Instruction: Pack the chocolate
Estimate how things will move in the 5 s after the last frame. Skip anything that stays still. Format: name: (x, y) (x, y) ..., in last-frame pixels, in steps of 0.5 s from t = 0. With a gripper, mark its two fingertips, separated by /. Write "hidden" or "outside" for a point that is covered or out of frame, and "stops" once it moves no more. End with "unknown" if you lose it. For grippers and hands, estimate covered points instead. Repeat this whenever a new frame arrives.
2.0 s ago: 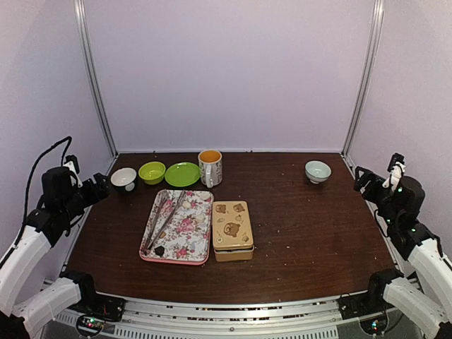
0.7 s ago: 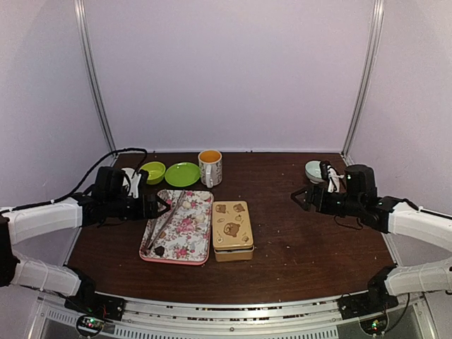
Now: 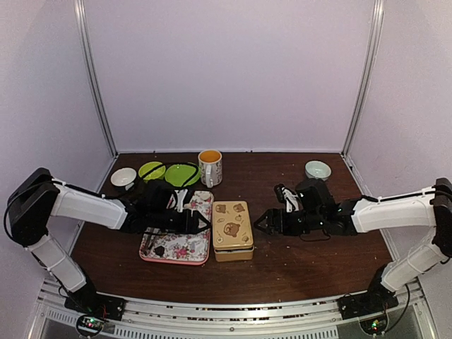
tan tin lid with bears: (232, 225) (232, 225) (233, 224) (236, 224) (237, 224) (237, 224) (236, 222) (232, 220) (229, 220) (229, 220) (246, 219)
robot's left gripper: (198, 226)/(210, 226) (209, 229)/(218, 227) (214, 226)/(220, 225) (218, 222)/(223, 221) (216, 223)/(222, 222) (218, 223)/(222, 222) (219, 224)/(222, 223) (219, 225)/(222, 224) (219, 227)/(222, 226) (215, 220)/(219, 219) (214, 221)/(218, 220)
robot's right gripper: (254, 226)/(271, 228) (247, 230)/(263, 233) (238, 226)/(251, 229) (236, 223)/(251, 226) (241, 217)/(258, 219) (243, 225)/(260, 226) (243, 222)/(255, 226) (238, 216)/(245, 219) (235, 215)/(239, 217) (228, 210)/(231, 212) (235, 205)/(241, 208)

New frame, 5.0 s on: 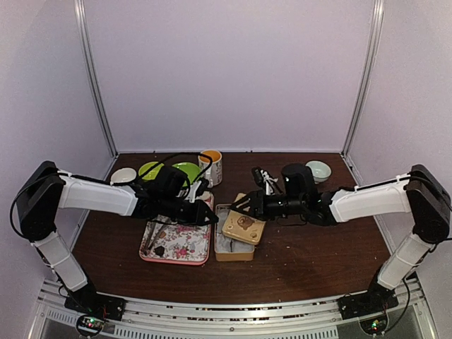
tan tin lid with bears: (246, 219) (256, 218) (256, 218) (256, 217) (261, 210) (267, 202) (271, 187) (269, 181) (262, 186) (261, 191) (264, 193)
robot's left gripper: (214, 221)/(218, 220) (219, 213)/(229, 212) (228, 216)/(239, 215) (236, 222)/(243, 219) (244, 216)/(246, 215) (247, 203)/(249, 202) (260, 194)/(263, 196) (247, 190)/(250, 194) (254, 201)/(255, 205) (253, 210)/(254, 213) (256, 211)/(257, 214)
robot's right gripper: (233, 207)/(239, 209) (267, 215)/(280, 221) (262, 219)/(274, 228) (261, 220)/(269, 228) (261, 217)/(270, 225) (274, 198)/(286, 204) (283, 181)/(295, 190) (292, 170)/(302, 182) (288, 166)/(302, 180) (285, 177)/(302, 178) (290, 185)/(301, 182)

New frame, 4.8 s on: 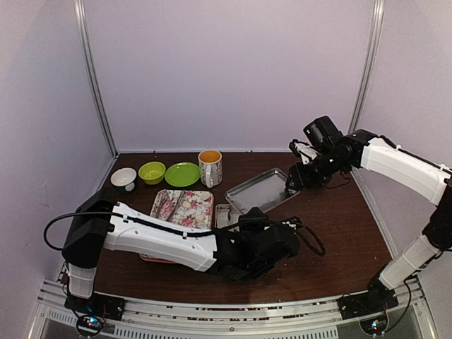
tan tin lid with bears: (263, 191) (265, 196) (267, 198) (270, 194) (285, 207) (290, 220) (288, 225) stops
robot's left gripper: (255, 209)/(256, 213) (258, 212)/(258, 215) (259, 213)/(259, 216) (263, 210)/(265, 233) (249, 196)/(263, 222) (190, 184)/(211, 196) (152, 211)/(179, 220) (148, 216)/(174, 221) (151, 217)/(176, 221) (152, 218)/(173, 222) (155, 214)/(174, 217)
robot's right gripper: (288, 186)/(301, 183) (293, 188)/(300, 185) (297, 190)/(297, 190) (300, 186)/(300, 186) (319, 192)/(319, 192) (317, 215)/(318, 215) (311, 206)/(321, 205) (317, 188)/(338, 187) (326, 184)/(353, 185) (337, 177)/(364, 178) (340, 180)/(365, 181)

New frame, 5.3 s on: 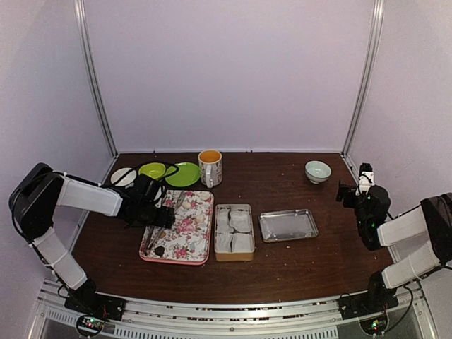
robot's left gripper: (156, 216)/(174, 219) (154, 219)/(172, 222) (154, 220)/(169, 223) (155, 218)/(171, 220) (156, 216)/(173, 219) (159, 215)/(173, 218) (155, 212)/(167, 214) (155, 208)/(167, 210) (158, 221)/(174, 225) (155, 223)/(174, 228) (158, 224)/(170, 227)

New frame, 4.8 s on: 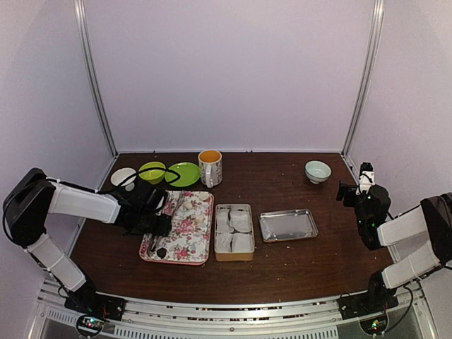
metal tongs: (163, 222) (160, 207) (153, 205) (153, 210) (162, 211) (167, 214) (169, 215) (171, 215) (171, 214) (167, 213) (166, 212)
robot's left gripper: (157, 225)/(171, 227) (155, 209)/(167, 212) (145, 206)/(158, 210) (147, 212)/(159, 216) (155, 213)/(168, 217) (159, 216)/(173, 221) (161, 217)/(174, 222) (164, 217)/(177, 222) (164, 216)/(177, 221) (161, 217)/(170, 221) (158, 215)/(169, 221)

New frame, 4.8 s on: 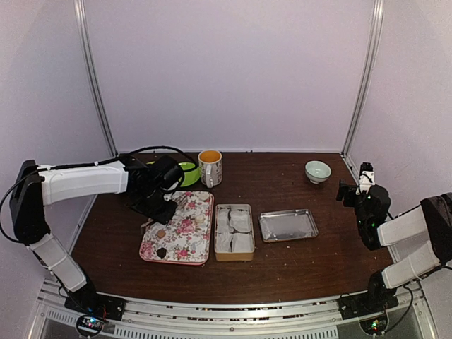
metal tongs: (165, 211) (167, 213) (168, 213) (174, 212) (180, 210) (187, 209) (195, 211) (202, 213) (206, 215) (196, 212) (186, 208)
white chocolate piece: (184, 203) (184, 203) (184, 202) (197, 201) (210, 201) (224, 200) (232, 208) (239, 216) (244, 222) stops
robot's left gripper: (160, 216)/(168, 220) (158, 216)/(171, 221) (162, 216)/(171, 221) (159, 208)/(167, 212) (167, 205)/(174, 208) (186, 213)/(191, 215) (198, 221)/(204, 223) (204, 220)/(209, 222) (204, 218)/(212, 221) (187, 204)/(197, 208) (172, 203)/(182, 208)

